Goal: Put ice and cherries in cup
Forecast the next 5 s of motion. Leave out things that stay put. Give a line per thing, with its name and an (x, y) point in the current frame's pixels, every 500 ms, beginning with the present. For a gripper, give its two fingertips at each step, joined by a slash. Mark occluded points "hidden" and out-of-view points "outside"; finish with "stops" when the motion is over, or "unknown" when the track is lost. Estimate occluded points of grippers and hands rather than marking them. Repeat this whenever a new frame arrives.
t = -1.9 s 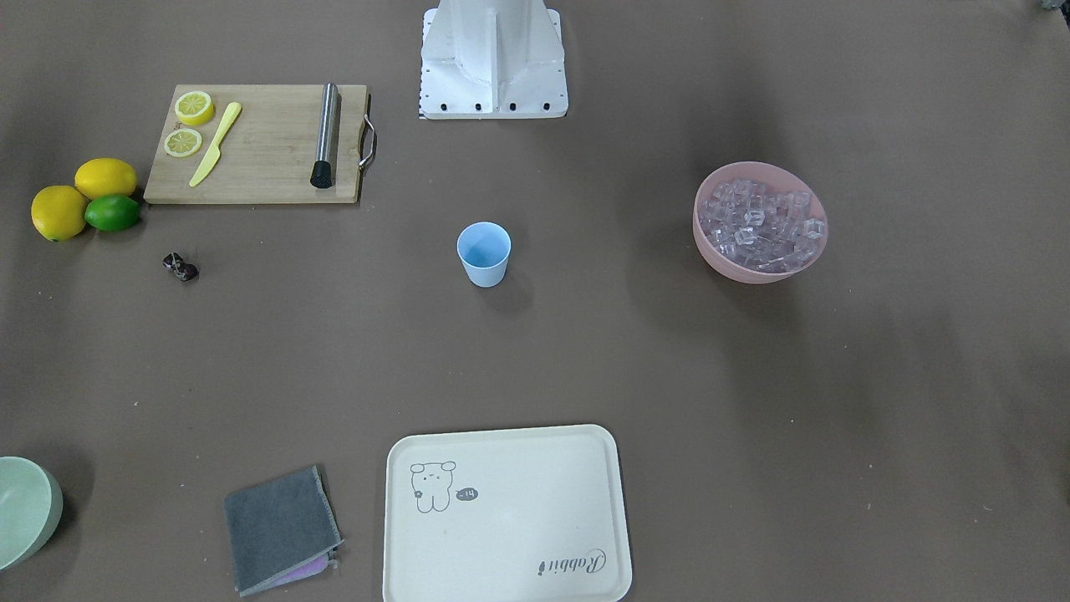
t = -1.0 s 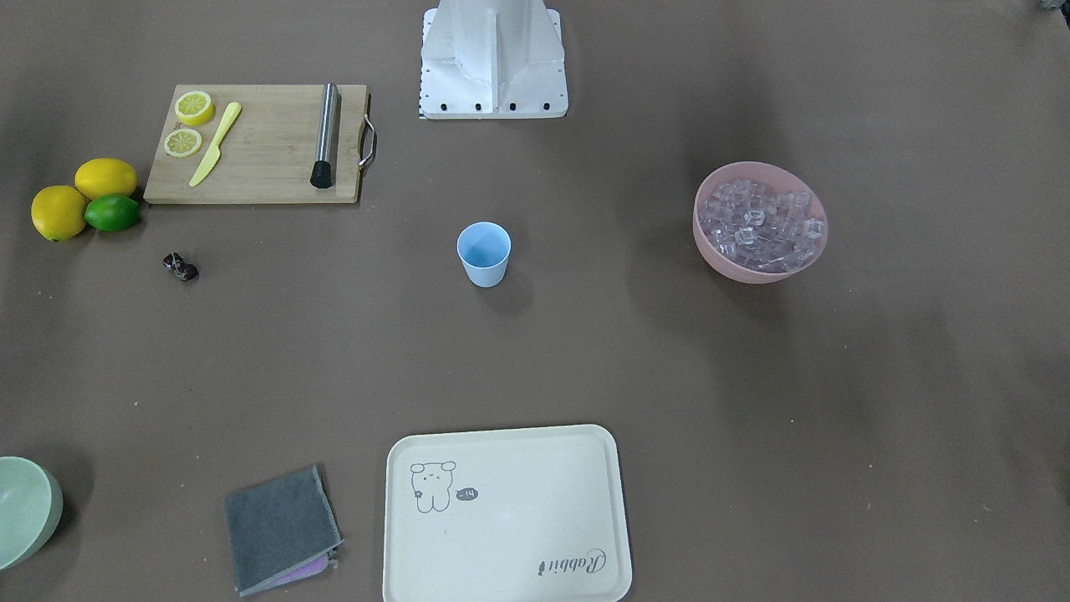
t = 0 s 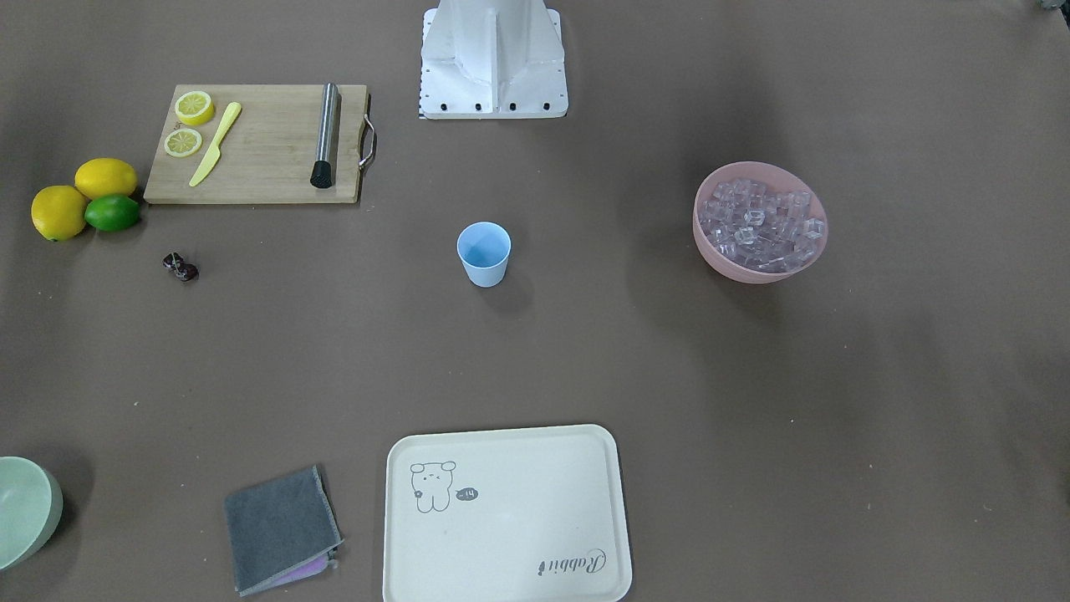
robot's left gripper: outside outside outside outside/(1054, 146) (1001, 171)/(955, 174) (926, 186)/(890, 208) (840, 196)/(814, 228) (820, 200)/(797, 232) (821, 203)/(805, 237) (818, 208)/(803, 244) (810, 213)/(797, 245)

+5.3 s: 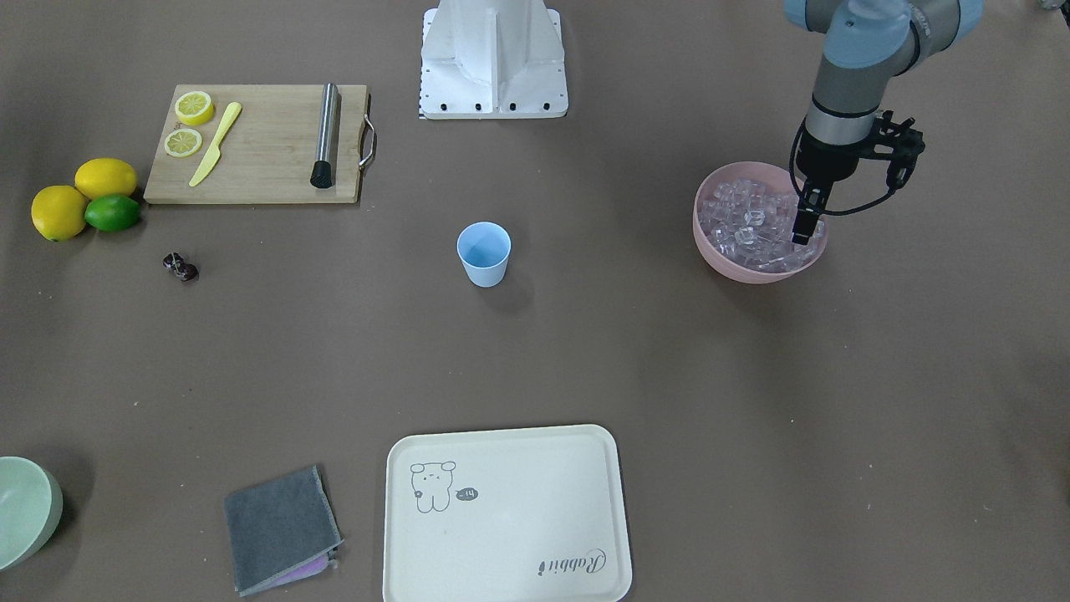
clear ice cube: (806, 234) (812, 231) (744, 225) (668, 218) (595, 215) (545, 233) (503, 248) (490, 254) (481, 258) stops
robot's left gripper: (810, 216)/(799, 244) (814, 224)/(808, 241) (814, 224)/(810, 236) (746, 220)/(739, 231) (585, 215)/(573, 225) (530, 241)/(516, 249) (504, 243)/(490, 250) (491, 230)/(475, 236) (520, 222)/(472, 237) (642, 212)/(590, 211) (747, 191)/(690, 182)
robot's right gripper: outside outside outside outside outside outside outside outside (15, 211)/outside (62, 216)/outside (93, 217)/(33, 249)

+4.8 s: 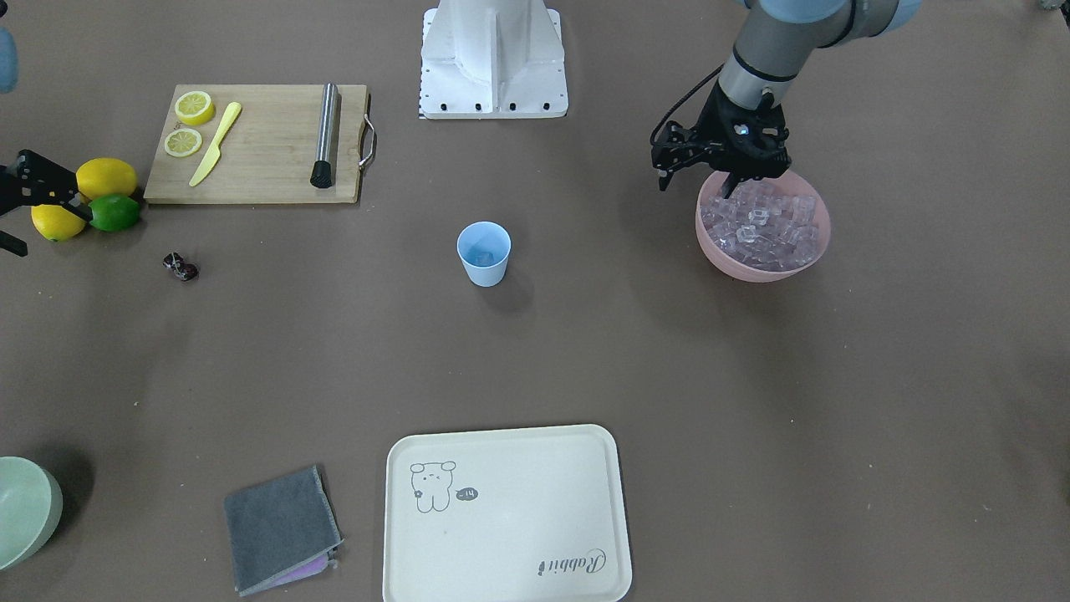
clear ice cube: (757, 217) (757, 217) (757, 217) (757, 217) (757, 217) (757, 217) (755, 211) (753, 205) (699, 205) (600, 210) (520, 223)
robot's left gripper: (723, 196)/(665, 188) (770, 193)/(714, 182) (777, 203)/(732, 194) (770, 210)/(744, 206) (775, 217)/(747, 213) (773, 222)/(745, 218) (772, 220)/(749, 217) (763, 214)/(747, 212) (736, 196)/(720, 193) (616, 205)/(599, 202) (520, 224)/(503, 223)

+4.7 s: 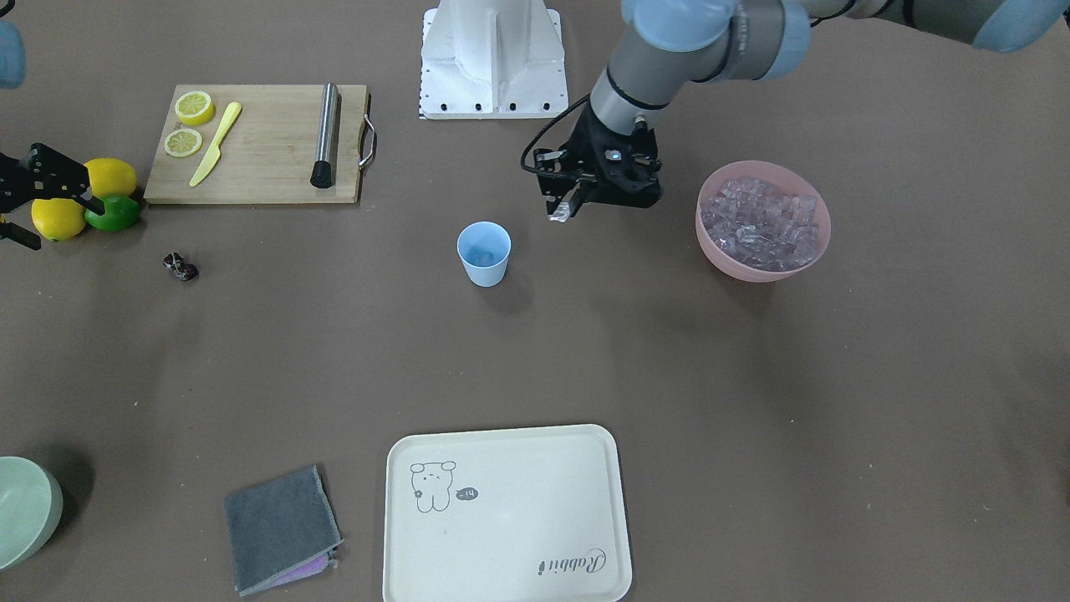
clear ice cube: (560, 212) (494, 231) (486, 243) (485, 255) stops
robot's left gripper: (569, 213)/(552, 211) (498, 233)/(481, 232) (507, 238)/(459, 234) (608, 222)/(562, 215) (698, 211)/(653, 207) (749, 206)/(697, 207) (776, 214)/(728, 217) (770, 225)/(736, 229) (763, 228)/(735, 231) (757, 230)/(736, 233) (748, 218)/(734, 219)

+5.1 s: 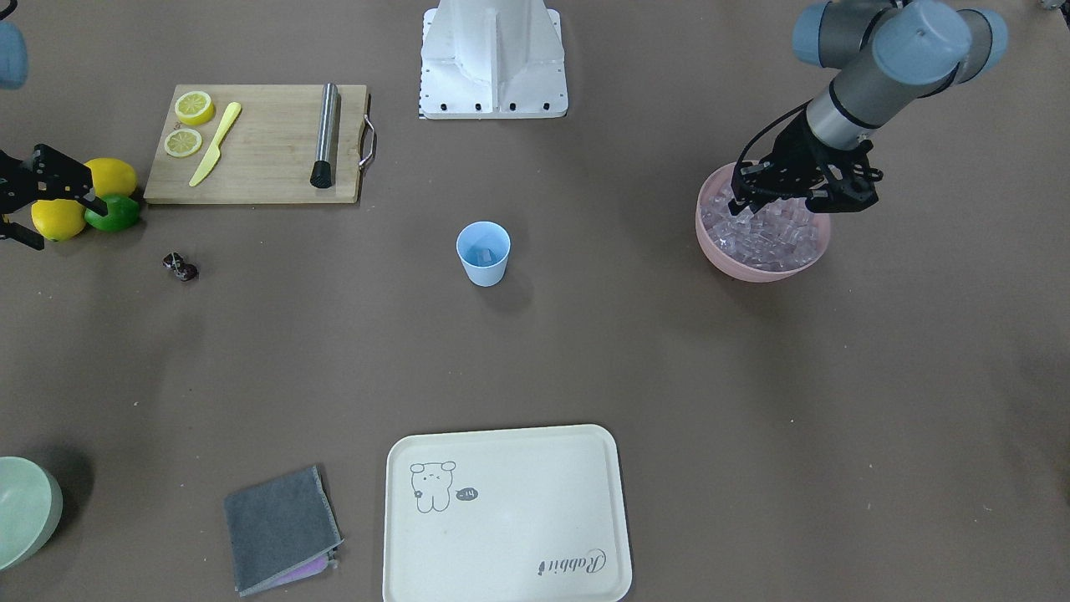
clear ice cube: (742, 214) (626, 218) (533, 226) (492, 239) (486, 248) stops
dark cherries: (181, 268) (181, 268) (181, 268) (181, 268) (181, 268) (181, 268) (181, 268) (198, 267) (225, 266) (261, 264) (351, 250)
robot's left gripper: (745, 212)/(731, 212) (649, 213)/(634, 213) (530, 222)/(513, 223) (494, 237)/(478, 238) (493, 245)/(466, 246) (506, 238)/(450, 241) (517, 227)/(460, 229) (611, 218)/(555, 217) (751, 220)/(694, 214) (942, 215)/(884, 203) (998, 211)/(938, 199)
robot's right gripper: (104, 212)/(44, 243) (132, 220)/(73, 249) (165, 231)/(105, 255) (182, 233)/(122, 255) (187, 233)/(128, 255) (191, 243)/(137, 262) (190, 252)/(153, 264) (175, 259)/(169, 261) (182, 257)/(180, 258) (250, 255)/(249, 255) (396, 224)/(395, 224)

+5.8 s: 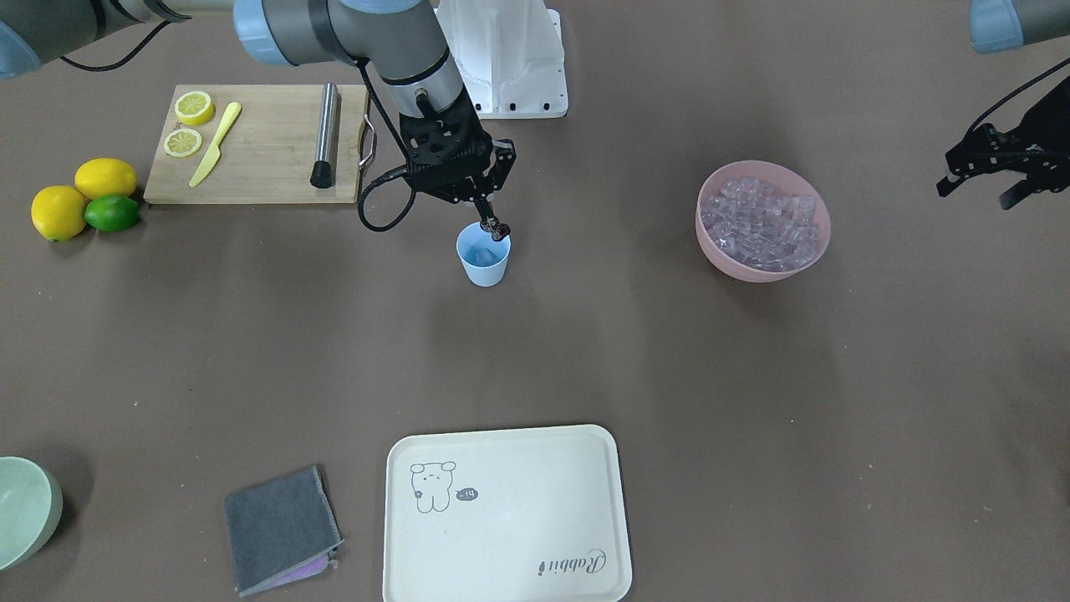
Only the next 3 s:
dark cherries: (495, 227) (486, 245) (480, 256) stops
robot's left gripper: (1000, 205)/(941, 193) (1001, 204)/(942, 192) (1035, 214)/(973, 202) outside/(1023, 193) outside/(1043, 182) stops
robot's right gripper: (484, 218)/(482, 218) (495, 225)/(462, 234) (389, 238)/(326, 256) (144, 247)/(75, 273) outside outside outside

